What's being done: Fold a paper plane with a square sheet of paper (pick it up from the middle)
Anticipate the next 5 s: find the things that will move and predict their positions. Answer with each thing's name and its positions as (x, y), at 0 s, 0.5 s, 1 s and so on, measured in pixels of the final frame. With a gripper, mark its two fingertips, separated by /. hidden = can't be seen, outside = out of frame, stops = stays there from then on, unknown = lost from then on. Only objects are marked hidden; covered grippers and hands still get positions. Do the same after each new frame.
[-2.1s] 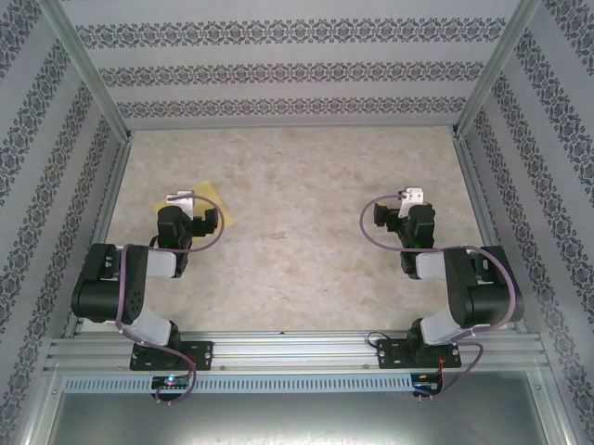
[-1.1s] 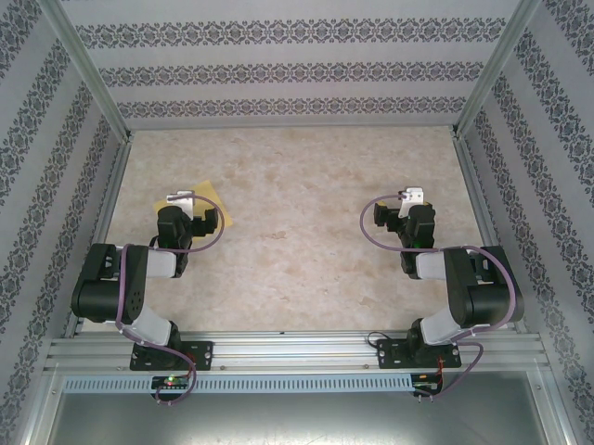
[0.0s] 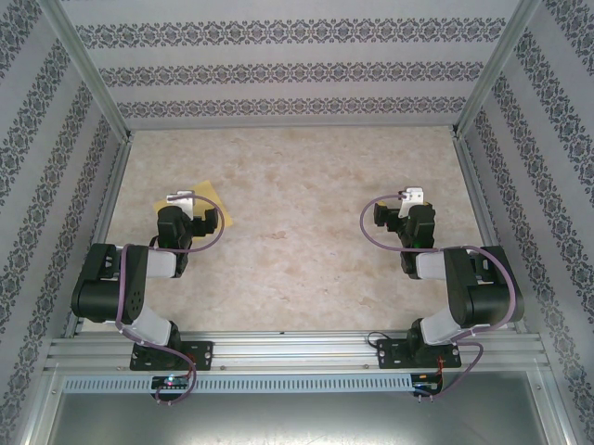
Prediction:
yellow square paper sheet: (192, 214) (192, 214) (192, 214) (207, 217) (244, 224) (274, 229) (274, 229) (275, 229) (297, 235) (297, 235) (308, 239)
robot's left gripper: (179, 207)/(210, 208) (175, 204)/(206, 203) (179, 204)/(202, 186) (201, 214)/(222, 196) (255, 221)/(278, 210) (265, 227)/(291, 216) (207, 237)/(236, 224) (198, 241)/(225, 230) (214, 241)/(240, 233) (219, 239)/(245, 232) (222, 242)/(248, 234)
robot's right gripper: (383, 202)/(414, 203) (382, 200)/(414, 199) (369, 194)/(395, 204) (335, 224)/(361, 232) (338, 232)/(364, 242) (323, 237)/(347, 244) (271, 224)/(295, 228) (272, 237)/(295, 241) (300, 240)/(323, 245) (289, 227)/(312, 232) (301, 237)/(325, 241)

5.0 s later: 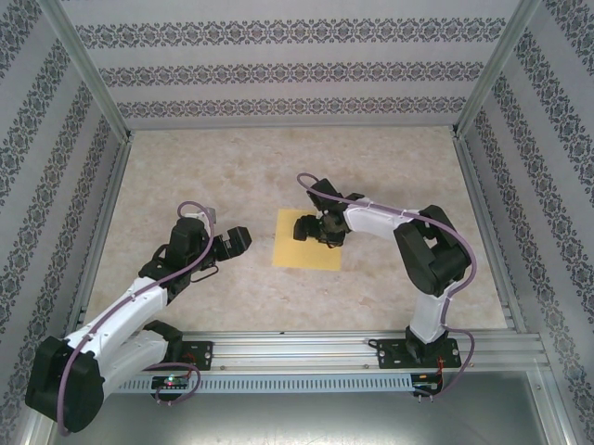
yellow square paper sheet: (308, 239) (310, 238) (310, 238) (310, 238) (310, 238) (310, 238) (310, 238) (309, 238) (309, 238) (301, 232) (294, 234)
robot's right gripper: (301, 237)/(325, 241) (302, 240)/(326, 239) (293, 229)/(324, 224) (296, 234)/(327, 233) (295, 231)/(326, 233) (293, 236)/(323, 238) (294, 236)/(323, 238) (294, 235)/(321, 237) (300, 236)/(316, 236) (299, 231)/(309, 232) (276, 217)/(285, 222)

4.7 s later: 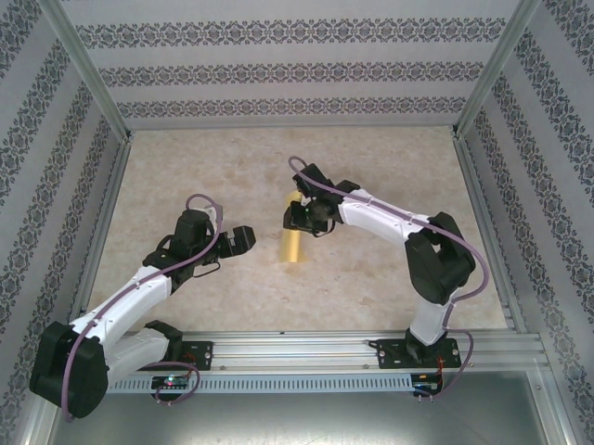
yellow square paper sheet: (296, 228) (293, 237) stops
robot's left gripper: (225, 240)/(252, 235) (230, 238)/(256, 233) (235, 242)/(261, 236) (238, 242)/(263, 236) (238, 242)/(264, 236) (238, 243)/(264, 236) (239, 244)/(263, 237) (248, 239)/(257, 236) (271, 239)/(272, 239) (283, 241)/(283, 240) (286, 242)/(286, 241)
robot's right gripper: (289, 226)/(300, 228) (280, 228)/(289, 233) (296, 235)/(310, 240) (295, 236)/(306, 238) (298, 239)/(312, 241) stops

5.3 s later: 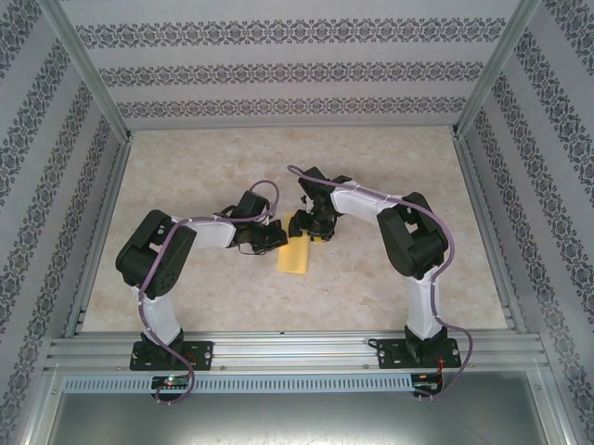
robot's right gripper: (296, 237)/(314, 240) (313, 222)/(327, 225) (295, 237)/(296, 237) (306, 249)/(306, 249) (306, 247)/(306, 247) (305, 256)/(305, 256) (302, 256)/(302, 256) (302, 263)/(302, 264) (300, 258)/(301, 258) (300, 262)/(300, 262) (302, 265)/(302, 265)

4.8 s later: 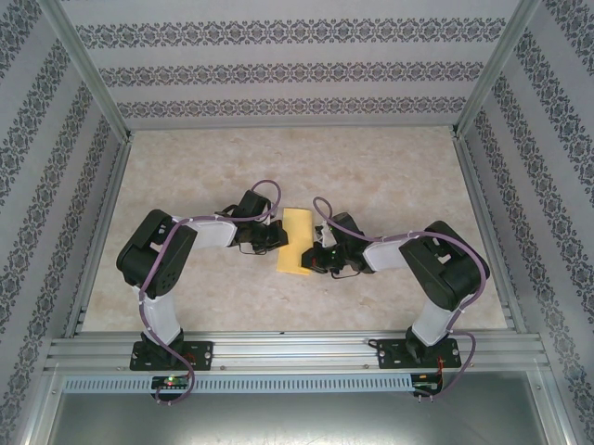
robot's right gripper: (300, 265)/(301, 265) (301, 258)/(301, 259) (302, 269)/(302, 269) (301, 267)/(301, 267) (303, 267)/(303, 267) (304, 242)/(304, 242) (305, 238)/(306, 238) (309, 239)/(309, 239) (306, 228)/(306, 228) (310, 234)/(310, 234) (307, 223)/(307, 223)

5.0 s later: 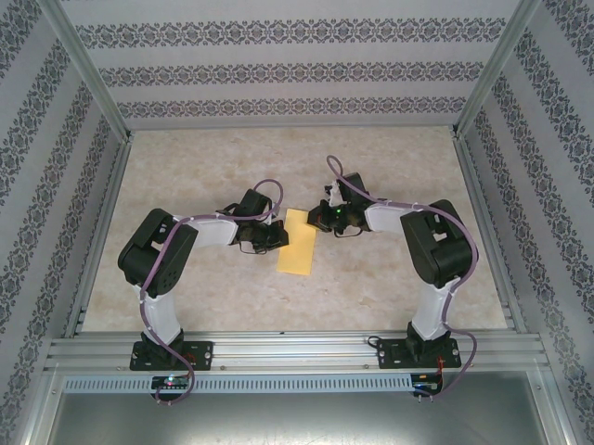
robot's right gripper: (307, 222)/(307, 223) (309, 229)/(309, 229) (310, 221)/(311, 221) (310, 218)/(311, 218) (313, 218)/(314, 219) (312, 213)/(312, 214) (312, 217)/(312, 217) (303, 231)/(304, 231) (306, 271)/(306, 271) (311, 246)/(314, 247) (351, 231)/(368, 237)

